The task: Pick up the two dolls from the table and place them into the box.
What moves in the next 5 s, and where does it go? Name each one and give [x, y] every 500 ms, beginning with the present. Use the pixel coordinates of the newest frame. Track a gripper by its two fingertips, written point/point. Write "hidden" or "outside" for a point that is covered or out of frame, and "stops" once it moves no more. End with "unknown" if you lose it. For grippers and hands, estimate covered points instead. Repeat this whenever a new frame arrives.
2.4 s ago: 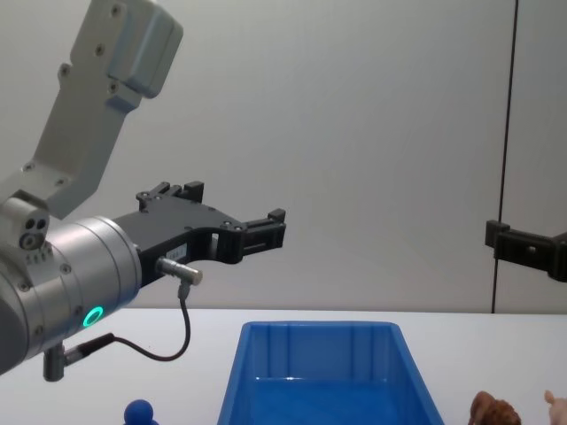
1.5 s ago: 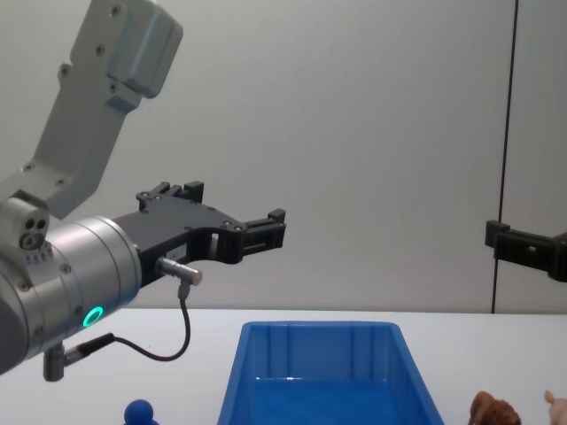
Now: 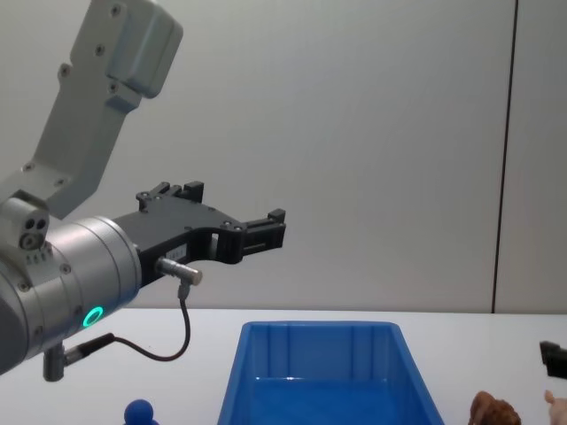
pink toy pig: [562, 417] [562, 417] [562, 417] [561, 417] [561, 417] [536, 372] [506, 315] [447, 273] [362, 344] hidden hidden
robot's right gripper: [544, 357]/outside [545, 393]/outside outside outside outside [557, 413]/outside [514, 332]/[542, 326] [430, 294]/[455, 286] [342, 328]/[368, 315] [309, 339]/[363, 311] [366, 308]/[430, 284]

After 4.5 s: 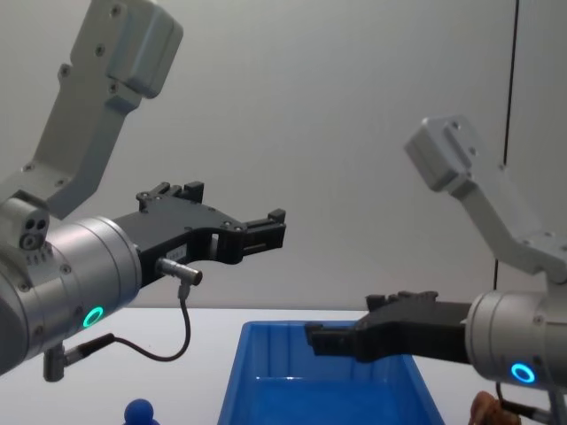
brown toy lion: [494, 419] [494, 419] [494, 419] [494, 419] [494, 419] [496, 418] [494, 399] [476, 354] [432, 386] [389, 418] [380, 419]
robot's right gripper: [309, 339]/[363, 311] [366, 308]/[430, 284] [426, 336]/[492, 314] [457, 388]/[525, 365] outside/[535, 416] outside/[517, 423] [480, 417]/[510, 408] [459, 333]/[489, 325] [384, 279]/[413, 270] [330, 297]/[380, 280] [360, 292]/[424, 271]

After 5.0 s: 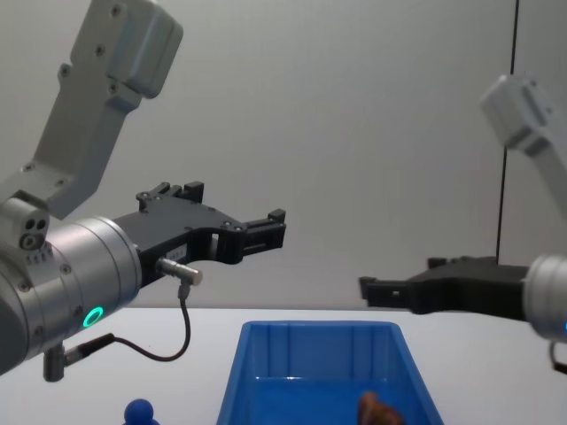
blue toy figure: [140, 421] [140, 421] [140, 421] [140, 421] [140, 421] [140, 421] [140, 421] [136, 419] [131, 416] [137, 370] [201, 293]
robot's left gripper: [192, 188]/[268, 213] [192, 188]/[268, 213] [174, 206]/[250, 233] [131, 281]/[206, 306] [103, 348]/[173, 371] [96, 385]/[162, 410] [99, 402]/outside [109, 414]/outside [113, 417]/outside [116, 376]/[139, 387] [178, 288]/[195, 297]
robot's right gripper: [360, 292]/[424, 271] [411, 303]/[473, 278] [428, 306]/[489, 280] [433, 307]/[493, 280] stops

